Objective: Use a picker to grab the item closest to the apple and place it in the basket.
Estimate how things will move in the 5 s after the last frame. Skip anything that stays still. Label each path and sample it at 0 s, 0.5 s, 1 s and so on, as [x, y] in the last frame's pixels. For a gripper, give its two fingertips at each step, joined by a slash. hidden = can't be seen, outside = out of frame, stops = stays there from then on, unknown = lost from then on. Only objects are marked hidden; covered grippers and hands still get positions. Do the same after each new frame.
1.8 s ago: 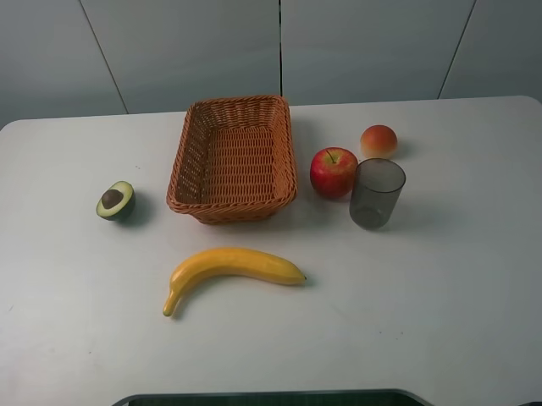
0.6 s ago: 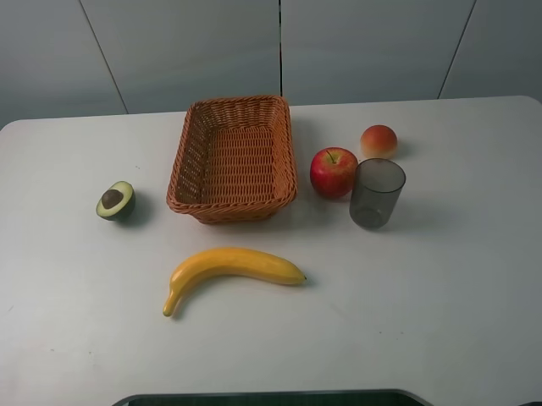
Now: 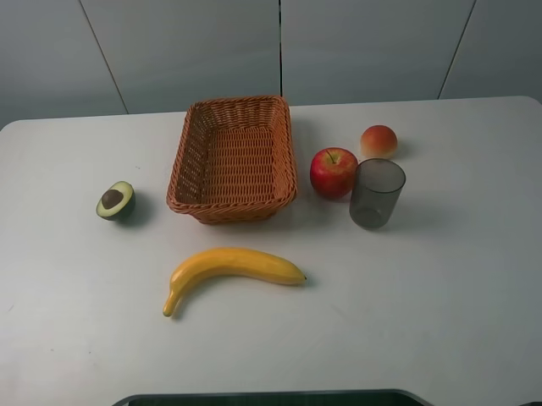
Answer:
gray translucent cup: [377, 193] [377, 193] [377, 193] [377, 193] [377, 193] [377, 193] [376, 192] [376, 190] [383, 168] [363, 120] [276, 108]
black robot gripper: outside outside outside [361, 229]/[400, 224] [356, 228]/[384, 219] [356, 230]/[381, 219] [356, 231]/[376, 211] [356, 231]/[373, 205] [365, 209]/[381, 184] [336, 156]/[357, 135] [243, 145]/[266, 123]

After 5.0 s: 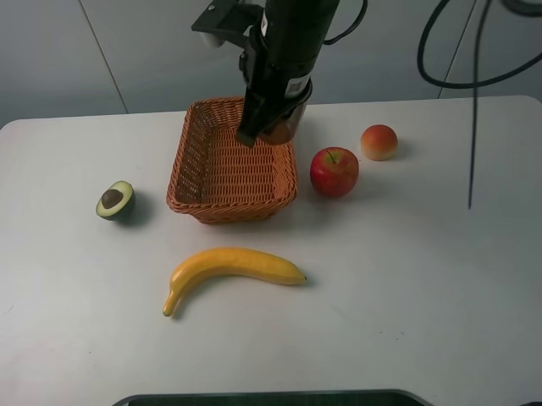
gray translucent cup: [278, 107] [251, 116] [224, 125] [222, 129] [220, 134] stops
black robot gripper: [245, 144]/[268, 122] [221, 154]/[243, 131] [198, 164]/[219, 140] [199, 147]/[222, 129] [200, 130]/[224, 119] outside outside outside outside outside outside

